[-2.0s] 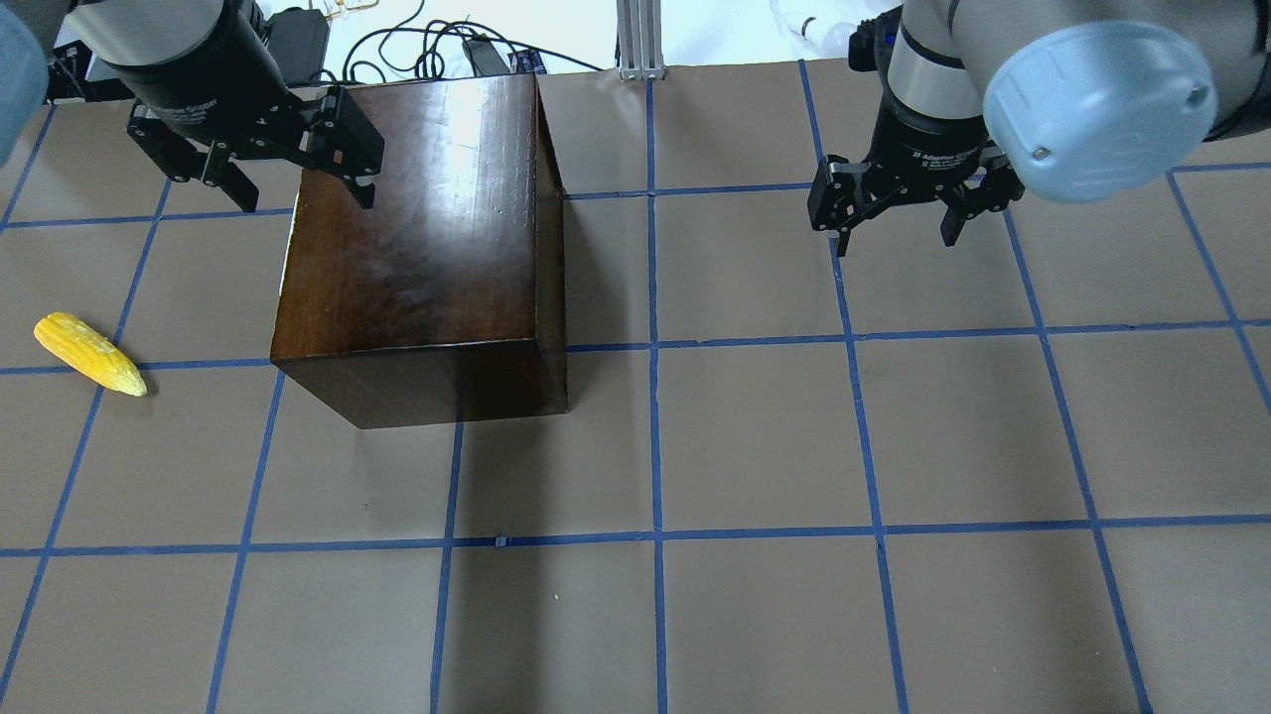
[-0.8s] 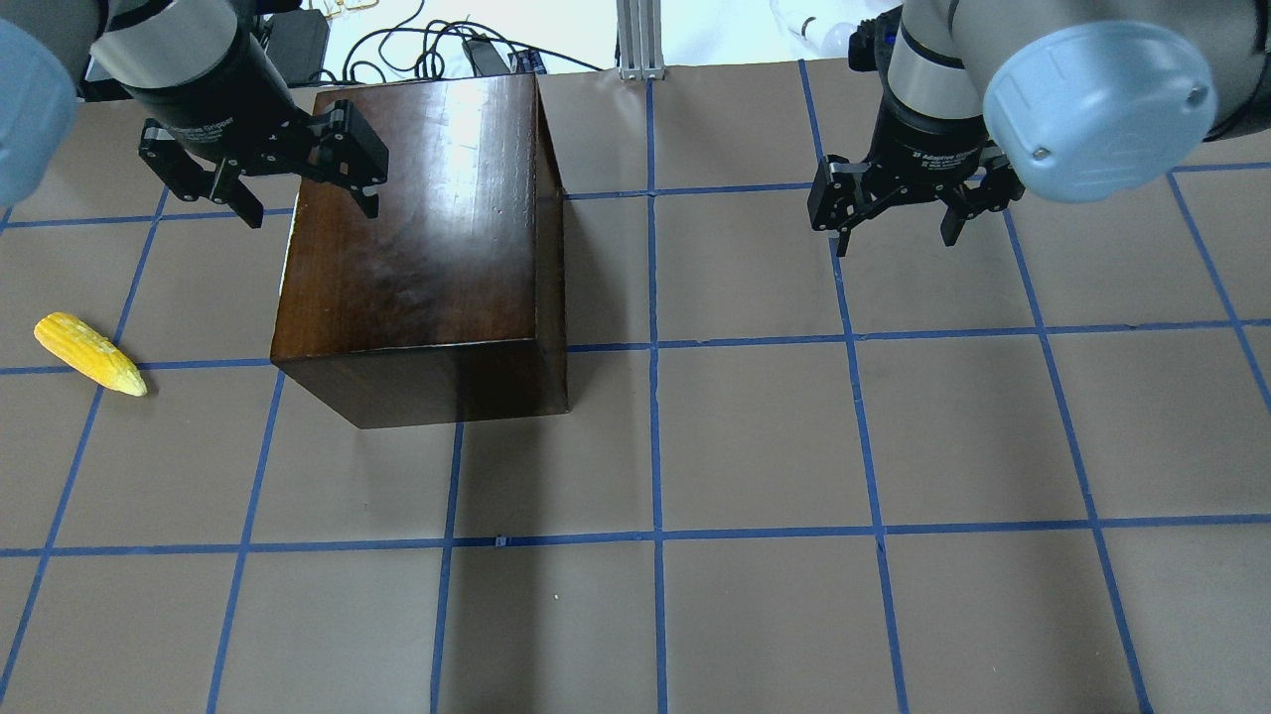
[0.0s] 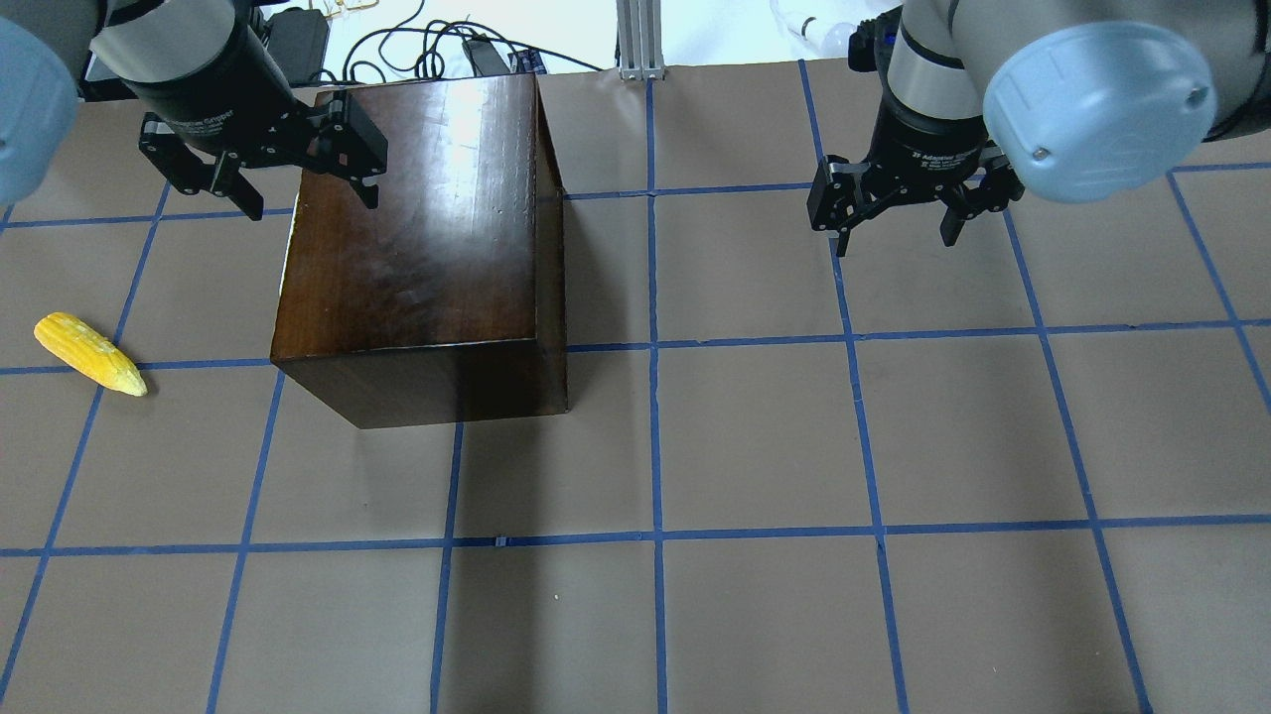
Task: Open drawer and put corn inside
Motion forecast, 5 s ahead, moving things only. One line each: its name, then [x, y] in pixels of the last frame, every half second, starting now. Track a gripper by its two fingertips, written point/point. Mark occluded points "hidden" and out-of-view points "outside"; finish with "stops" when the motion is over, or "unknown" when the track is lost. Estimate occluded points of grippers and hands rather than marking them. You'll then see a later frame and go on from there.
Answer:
robot's left gripper: [267, 212]/[371, 200] [252, 207]/[356, 199] [211, 203]/[300, 189] [162, 211]/[237, 195] [184, 229]/[249, 209] [220, 246]/[277, 223] [232, 251]/[286, 232] [240, 257]/[293, 240] [246, 263]/[299, 243] [251, 266]/[303, 246] [257, 276]/[309, 255]

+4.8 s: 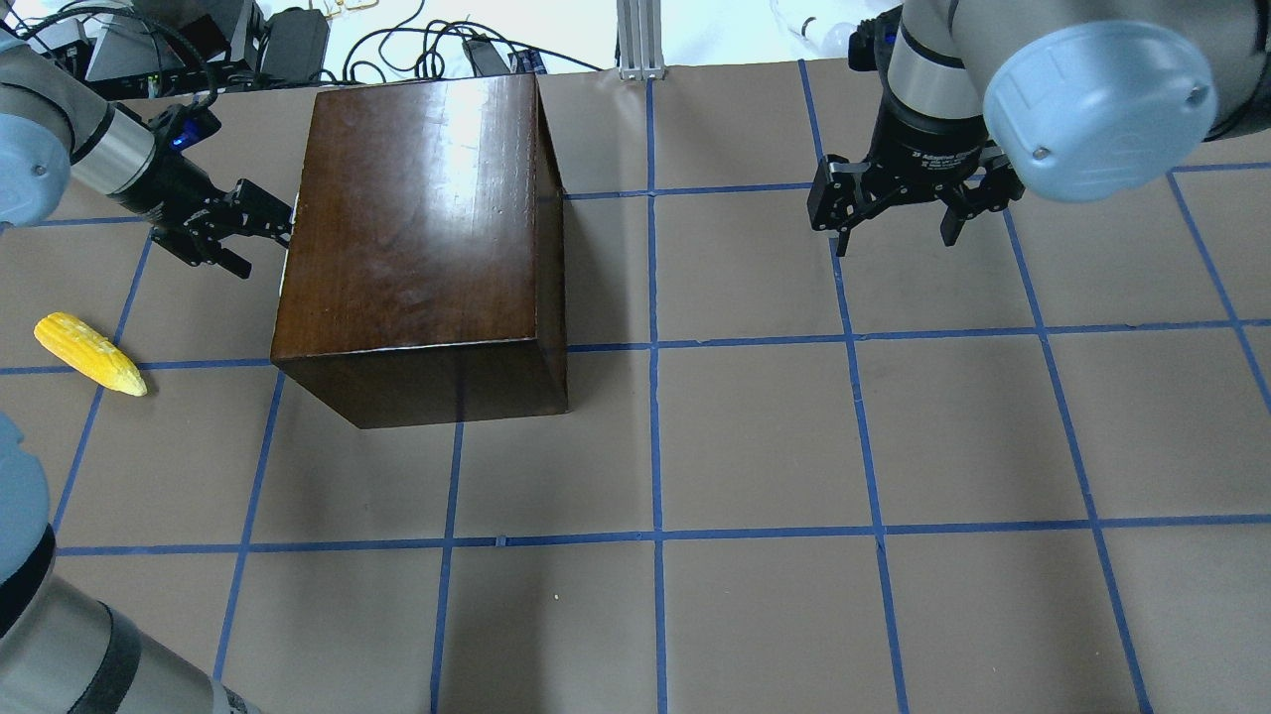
wooden drawer with white handle: hidden hidden [365, 252] [359, 252] [353, 252] [336, 253] [317, 255] [300, 257] [292, 258] [287, 259] [282, 260]
robot's left gripper: [254, 271]/[306, 250] [258, 277]/[310, 257] [254, 271]/[306, 252] [247, 270]/[300, 252] [237, 269]/[292, 253] [213, 272]/[270, 257] [195, 276]/[252, 259] [175, 280]/[232, 262] [160, 282]/[217, 262] [154, 281]/[212, 261] [136, 271]/[195, 251]

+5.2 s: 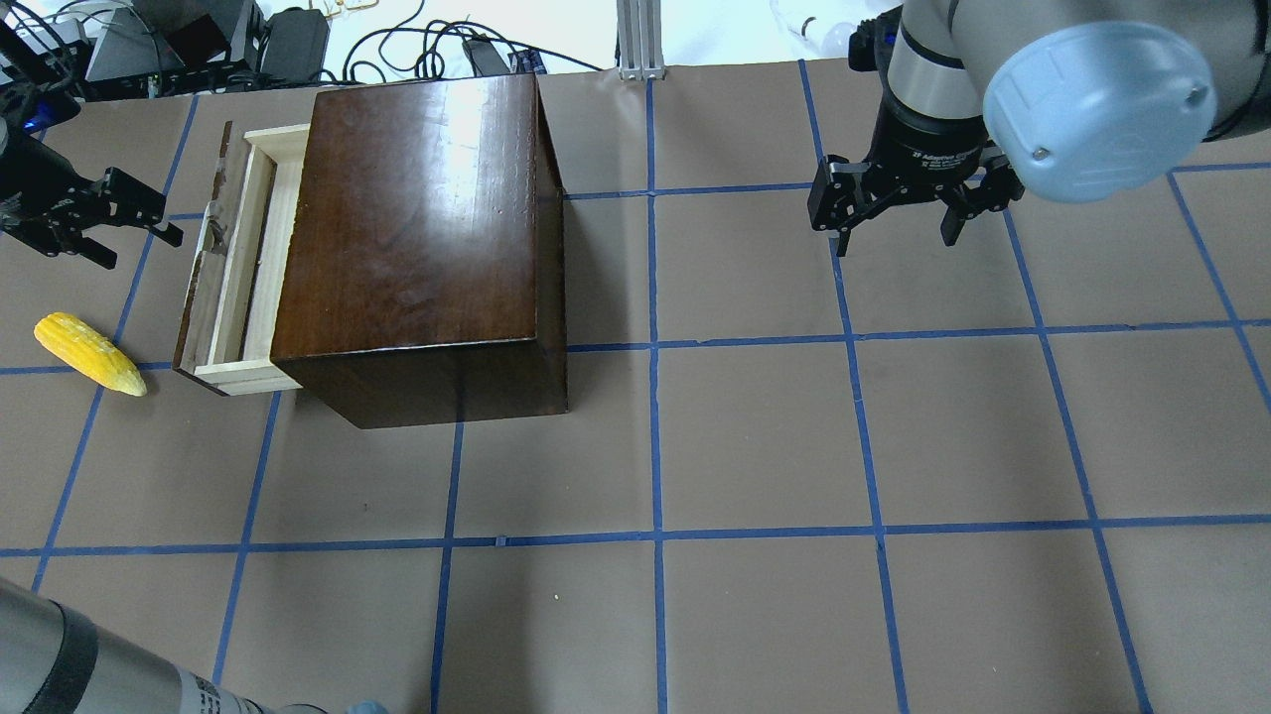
yellow corn cob: [89, 353] [89, 353] [89, 353] [89, 353] [89, 353] [93, 354] [98, 355] [103, 357] [105, 352] [80, 335] [102, 300]
robot's left gripper: [121, 263]/[182, 242] [49, 279]/[121, 262] [20, 311]/[94, 295] [40, 339]/[110, 321] [41, 346]/[111, 327] [44, 357]/[112, 330] [56, 365]/[119, 337] [93, 359]/[122, 345] [95, 353]/[111, 345] [74, 340]/[91, 332] [48, 302]/[64, 296]

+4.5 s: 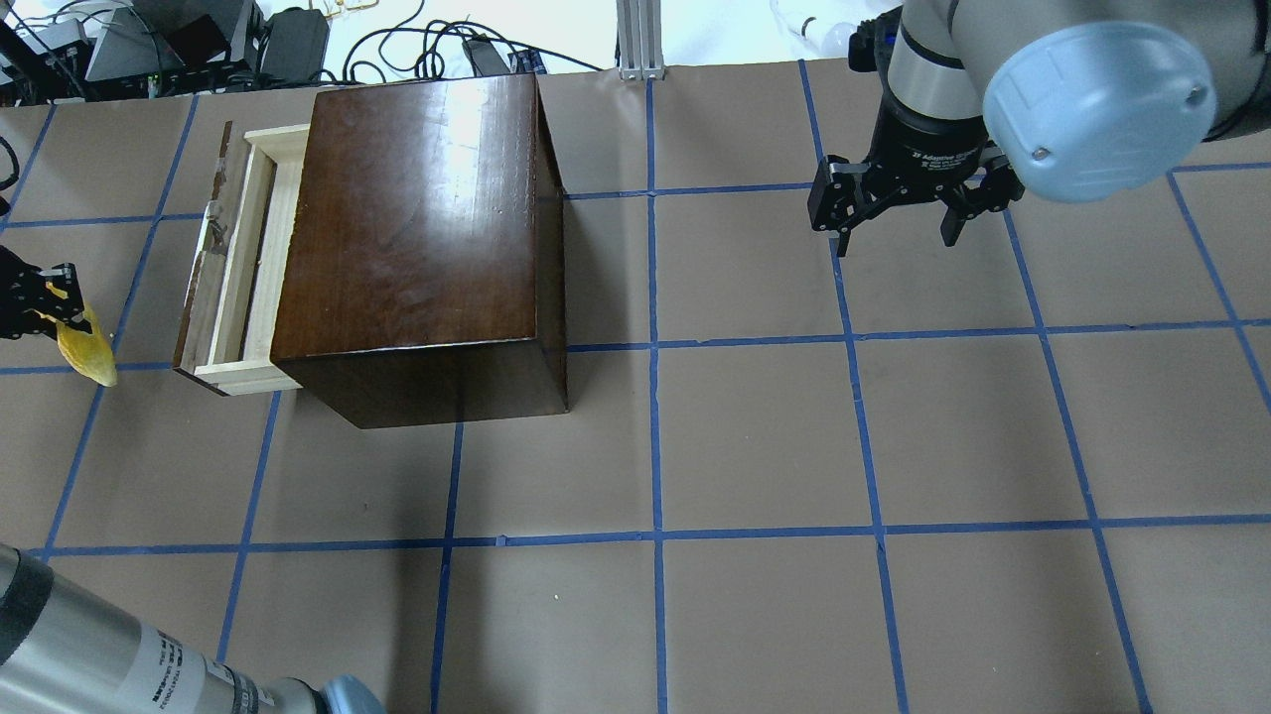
yellow corn cob: [79, 335] [102, 299] [124, 263] [159, 237] [217, 243] [226, 247] [245, 261] [281, 287] stops
robot's left gripper: [73, 339]/[91, 331] [48, 301]/[64, 296] [84, 256]/[102, 254] [160, 230]/[178, 230] [212, 241]/[229, 241] [223, 248]/[239, 249] [211, 242]/[247, 244] [161, 217]/[237, 220] [125, 195]/[213, 192] [153, 189]/[247, 174] [209, 187]/[313, 178]

